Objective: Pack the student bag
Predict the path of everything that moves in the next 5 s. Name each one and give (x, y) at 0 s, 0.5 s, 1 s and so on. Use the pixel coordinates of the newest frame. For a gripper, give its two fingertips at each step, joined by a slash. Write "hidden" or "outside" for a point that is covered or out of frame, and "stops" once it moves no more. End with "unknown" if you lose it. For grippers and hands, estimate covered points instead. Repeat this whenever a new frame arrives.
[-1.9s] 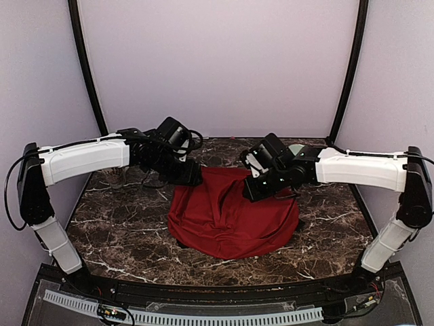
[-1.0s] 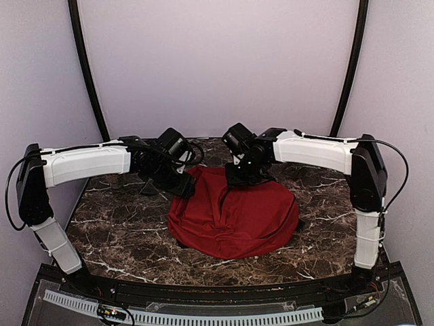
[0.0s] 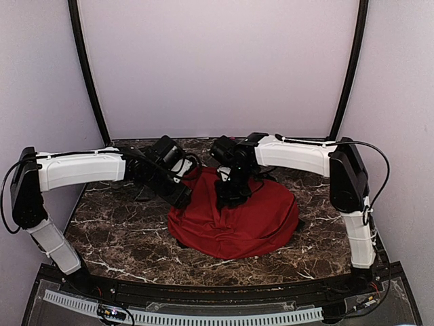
red backpack: (233, 213) (233, 213) (236, 214) (242, 218) (244, 220) stops
robot's left gripper: (175, 193)/(190, 202) (176, 195)/(190, 205) (188, 197)/(200, 207) (216, 204)/(222, 219) (231, 212)/(234, 228) (236, 210)/(239, 222) (218, 201)/(224, 213) (226, 199)/(231, 210) (229, 199)/(234, 210) (224, 212)/(229, 219) (217, 221)/(221, 228)
robot's right gripper: (219, 209)/(229, 208) (225, 223)/(230, 223) (243, 220)/(243, 220) (261, 228)/(266, 228) (268, 230)/(274, 230) (253, 206)/(269, 204) (242, 182)/(253, 181) (255, 200)/(260, 199) (246, 201)/(257, 199) (261, 202)/(261, 202) (268, 213)/(268, 213)

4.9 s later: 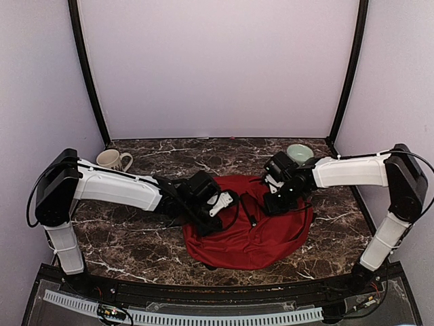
robot's left gripper: (216, 222)/(221, 228) (253, 189)/(259, 195) (250, 222)/(258, 225) (257, 227)/(264, 227) (256, 227)/(257, 227) (255, 221)/(256, 221) (255, 209)/(256, 209) (255, 208)/(256, 208) (247, 210)/(248, 211) (243, 203)/(244, 203) (243, 197)/(244, 197)
robot's right gripper: (268, 213)/(268, 213) (266, 215)/(266, 215) (269, 220)/(269, 220) (268, 219)/(268, 219) (269, 219)/(269, 219) (268, 217)/(269, 217) (263, 207)/(266, 208) (280, 201)/(290, 203) (274, 216)/(285, 216) (261, 221)/(274, 219) (250, 222)/(263, 218)

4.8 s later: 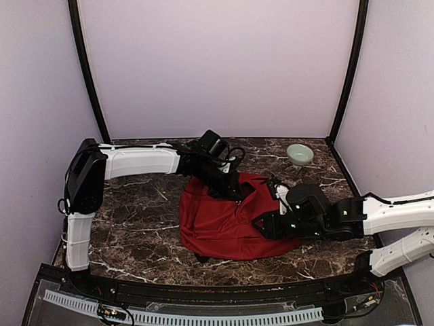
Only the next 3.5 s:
red backpack: (241, 217) (240, 216) (240, 214) (238, 212) (237, 215) (237, 229) stops
robot's left gripper: (243, 198)/(243, 197) (244, 196)/(245, 196) (246, 191)/(247, 191) (247, 188)/(247, 188) (246, 187)/(246, 187) (230, 184)/(232, 183) (205, 141)/(229, 140) (132, 121)/(161, 123)
robot's right gripper: (252, 222)/(266, 218) (251, 216)/(265, 212) (236, 217)/(249, 212) (237, 207)/(246, 205) (238, 214)/(239, 213) (239, 239)/(242, 236) (252, 152)/(277, 152) (320, 155)/(342, 168)

